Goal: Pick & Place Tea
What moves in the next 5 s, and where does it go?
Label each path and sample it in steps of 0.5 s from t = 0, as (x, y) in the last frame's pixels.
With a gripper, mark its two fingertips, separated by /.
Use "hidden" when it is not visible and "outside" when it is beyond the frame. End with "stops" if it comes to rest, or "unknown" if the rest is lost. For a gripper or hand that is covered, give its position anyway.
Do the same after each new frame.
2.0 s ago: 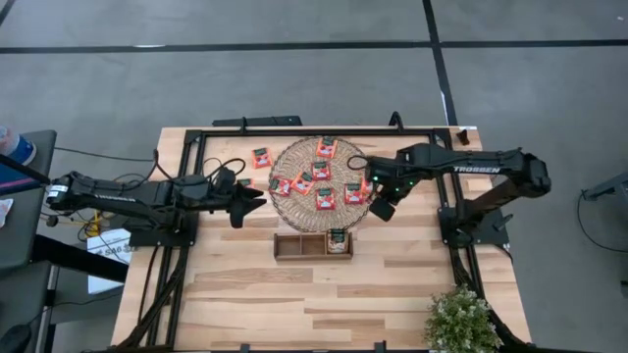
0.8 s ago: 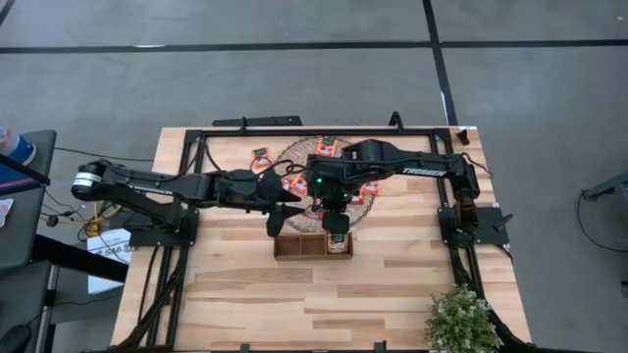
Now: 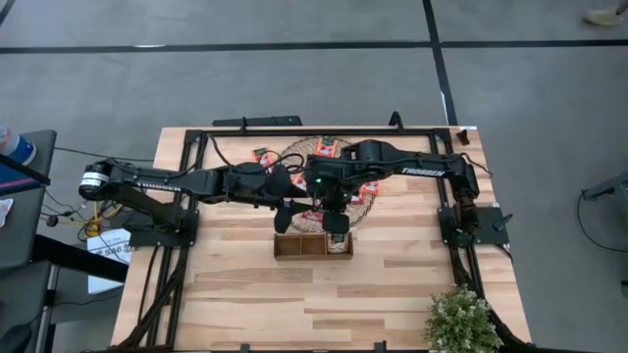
red tea bag: (314, 213) (311, 214) (310, 216) (311, 215) (312, 213) (315, 212) (322, 217) (318, 224) (313, 231) (312, 235) (312, 238)
robot's left gripper: (311, 195)/(313, 206) (312, 197)/(313, 207) (313, 203)/(313, 204) (312, 204)/(312, 204) (312, 203)/(312, 203) (312, 202)/(312, 202) (322, 208)/(322, 208) (312, 218)/(312, 218) (303, 224)/(303, 224) (310, 234)/(310, 234) (308, 233)/(308, 233)
robot's right gripper: (325, 210)/(325, 210) (323, 209)/(323, 209) (322, 209)/(322, 209) (322, 209)/(322, 209) (324, 212)/(324, 206) (349, 192)/(349, 186) (380, 182)/(381, 177) (395, 189)/(395, 185) (394, 205)/(393, 201) (414, 211)/(412, 206) (416, 212)/(413, 208)

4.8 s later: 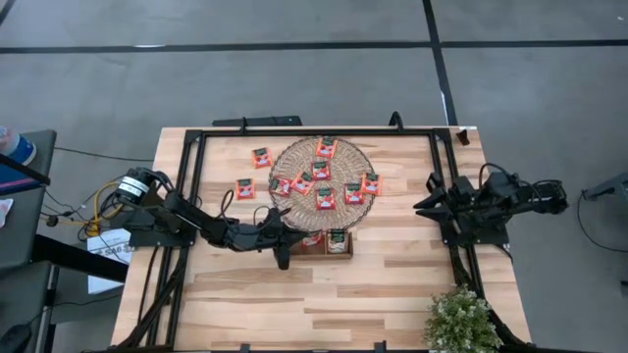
robot's left gripper: (308, 234)/(308, 234) (311, 232)/(311, 232) (310, 233)/(310, 233) (310, 229)/(310, 229) (310, 230)/(310, 232) (310, 228)/(312, 235) (308, 203)/(312, 212) (317, 169)/(320, 176) (301, 174)/(304, 181) (269, 175)/(276, 177) (268, 177)/(276, 179)

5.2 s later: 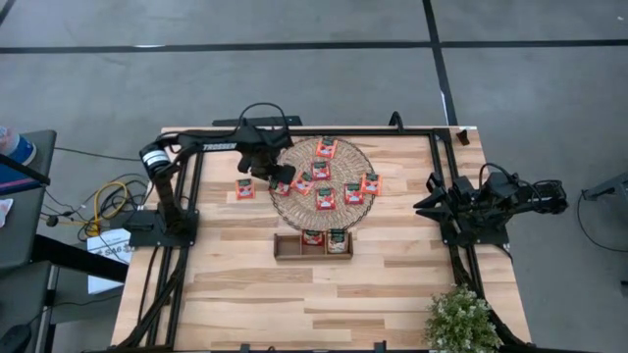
red tea bag: (281, 186) (281, 186) (281, 186) (281, 186) (280, 186) (278, 185) (277, 185) (275, 185) (275, 184) (275, 179) (267, 177)
robot's left gripper: (269, 180)/(276, 182) (268, 177)/(276, 179) (269, 178)/(276, 180) (268, 179)/(275, 181) (268, 182)/(276, 185) (269, 183)/(273, 185) (268, 183)/(272, 184) (268, 181)/(269, 181) (267, 180)/(268, 181) (267, 171)/(268, 171) (268, 165)/(268, 165)

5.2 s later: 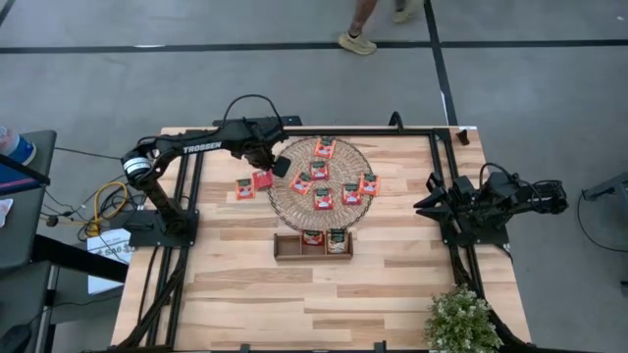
robot's left gripper: (268, 165)/(268, 165) (266, 179)/(266, 179) (262, 193)/(266, 197) (263, 181)/(271, 192) (258, 188)/(264, 200) (259, 187)/(263, 200) (266, 188)/(268, 201) (263, 184)/(266, 197) (264, 183)/(266, 195) (262, 180)/(265, 192) (263, 176)/(265, 189)

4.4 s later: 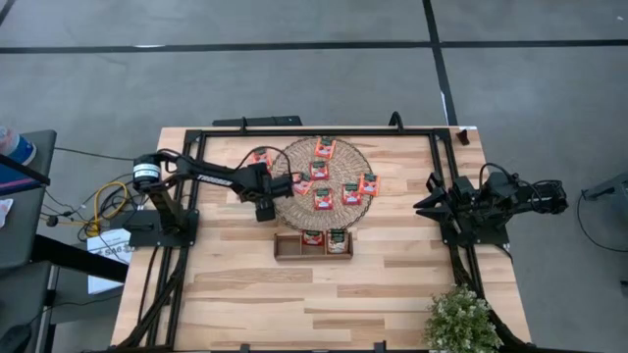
red tea bag: hidden hidden hidden hidden hidden hidden hidden hidden (289, 187) (304, 211) (315, 235)
robot's left gripper: (263, 181)/(265, 194) (263, 177)/(265, 190) (261, 174)/(264, 186) (260, 178)/(262, 185) (262, 185)/(262, 185) (263, 179)/(263, 179) (269, 180)/(269, 180) (275, 180)/(275, 180) (284, 184)/(284, 184) (297, 213)/(297, 213) (306, 237)/(306, 237)

